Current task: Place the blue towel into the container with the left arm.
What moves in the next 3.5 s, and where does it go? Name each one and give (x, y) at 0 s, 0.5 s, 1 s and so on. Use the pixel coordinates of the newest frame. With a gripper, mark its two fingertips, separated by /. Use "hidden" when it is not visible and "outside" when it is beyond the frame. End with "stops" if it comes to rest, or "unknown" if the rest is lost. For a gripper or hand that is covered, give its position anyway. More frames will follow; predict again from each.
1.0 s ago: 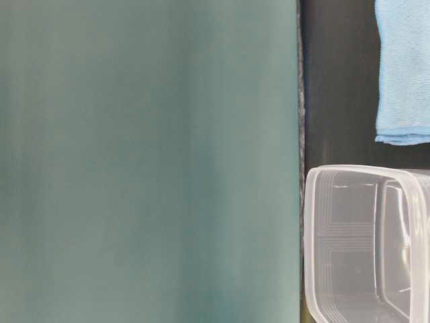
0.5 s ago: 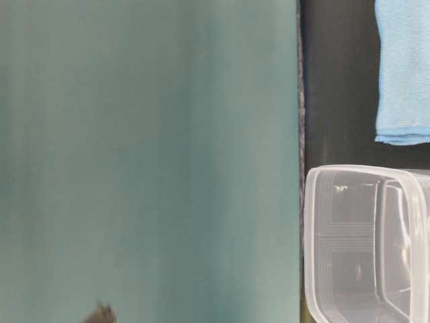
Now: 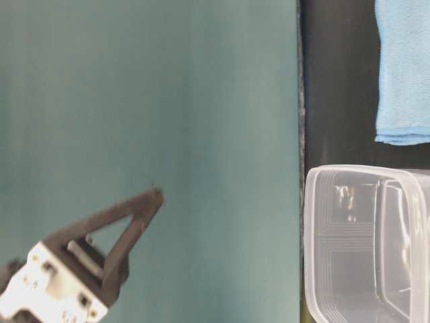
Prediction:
blue towel: (405, 71) (405, 71) (405, 71) (405, 71) (337, 88) (268, 105) (268, 160) (286, 224)
black robot gripper: (161, 196)/(156, 190) (251, 102)/(246, 94) (402, 53)/(399, 44) (429, 57)/(429, 44) (337, 89)/(336, 79) (244, 120)/(241, 115) (240, 181)/(237, 176) (262, 249)/(258, 243)

